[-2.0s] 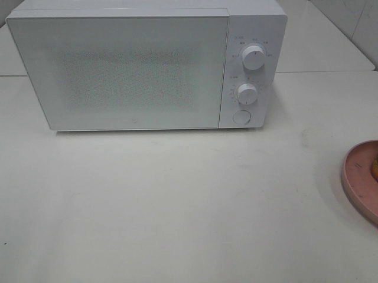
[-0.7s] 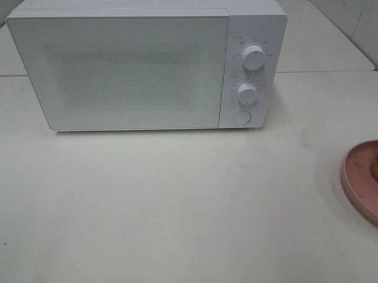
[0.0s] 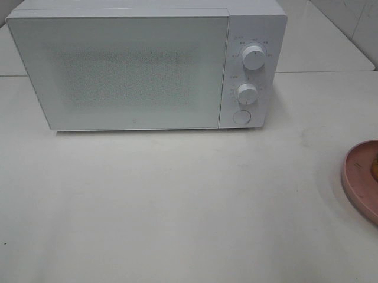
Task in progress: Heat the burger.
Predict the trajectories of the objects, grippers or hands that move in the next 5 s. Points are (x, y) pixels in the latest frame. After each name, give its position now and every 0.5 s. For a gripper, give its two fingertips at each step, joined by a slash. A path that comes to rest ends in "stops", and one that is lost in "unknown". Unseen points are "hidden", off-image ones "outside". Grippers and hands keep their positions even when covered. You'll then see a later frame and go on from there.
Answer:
black robot gripper: outside (346, 80)/(349, 74) (333, 85)/(336, 79) (310, 93)/(314, 87) (288, 101)/(292, 96) (275, 119)/(279, 114) (262, 136)/(266, 133) (265, 135)/(269, 130) (277, 141)/(279, 137) (262, 137)/(263, 133) (247, 134)/(247, 130)

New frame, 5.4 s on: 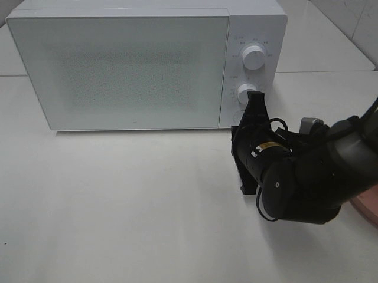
white microwave door: (124, 73) (124, 73) (124, 73) (124, 73) (124, 73) (120, 79) (101, 106) (77, 130) (70, 135) stops
black robot gripper: (234, 131)/(234, 127) (237, 127)/(237, 123) (240, 122)/(240, 118) (239, 121)/(239, 117) (240, 118)/(240, 114) (240, 117)/(240, 114) (239, 117)/(239, 113) (239, 116)/(239, 112) (242, 118)/(242, 115) (244, 132)/(245, 128) (243, 150)/(245, 147)

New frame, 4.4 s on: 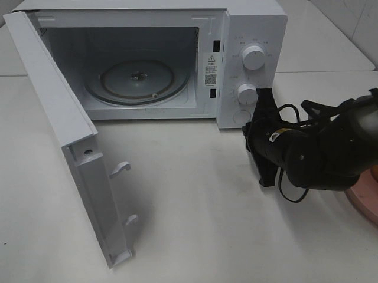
black robot gripper: (245, 130)/(245, 126) (241, 143)/(243, 140) (249, 179)/(252, 175) (278, 188)/(283, 184) (307, 197)/(313, 194) (326, 200)/(338, 188) (340, 199)/(360, 179) (343, 201)/(368, 181) (340, 211)/(367, 189) (344, 213)/(365, 194) (353, 210)/(364, 197)

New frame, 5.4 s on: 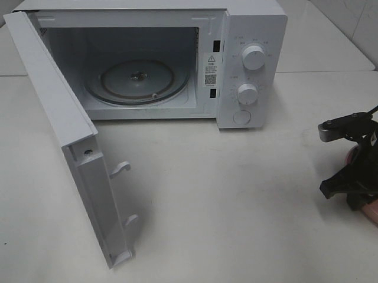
pink plate: (377, 185) (377, 177) hidden hidden hidden (377, 144) (366, 144) (345, 145) (301, 145) (260, 142) (240, 140)
burger: hidden hidden hidden hidden hidden (377, 108) (361, 110) (334, 114) (279, 120) (231, 117) (210, 119)
black robot gripper: (354, 209)/(364, 197) (367, 203)/(374, 190) (374, 199)/(377, 186) (377, 190)/(377, 178) (377, 180)/(377, 169) (377, 172)/(377, 160) (367, 170)/(368, 157) (350, 169)/(351, 156) (316, 165)/(317, 152) (284, 159)/(285, 147) (270, 158)/(272, 146)

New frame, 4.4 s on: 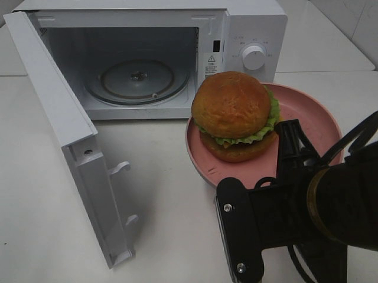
pink plate: (264, 142) (244, 140) (224, 139) (220, 147) (207, 144) (182, 130) (165, 116) (153, 107) (142, 101) (136, 92) (134, 82)
burger: (235, 117) (214, 119) (193, 120) (194, 131) (184, 127) (161, 114) (146, 101) (135, 92) (125, 86) (120, 77) (118, 68)
black robot gripper: (287, 159)/(288, 147) (273, 158)/(274, 146) (259, 157)/(261, 145) (269, 169)/(271, 158) (259, 165)/(261, 155) (229, 148)/(230, 137) (204, 130)/(206, 119) (187, 115)/(188, 106) (173, 106)/(174, 96) (164, 97)/(165, 87) (158, 90)/(159, 81)

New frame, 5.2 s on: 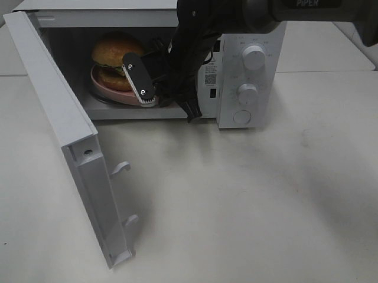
black robot gripper: (158, 85)/(158, 76) (155, 87)/(156, 78) (153, 91)/(154, 79) (152, 102)/(151, 67) (159, 112)/(157, 57) (169, 121)/(168, 58) (190, 139)/(190, 72) (218, 163)/(221, 92) (244, 182)/(264, 114) (279, 203)/(325, 141) (325, 229)/(362, 159)

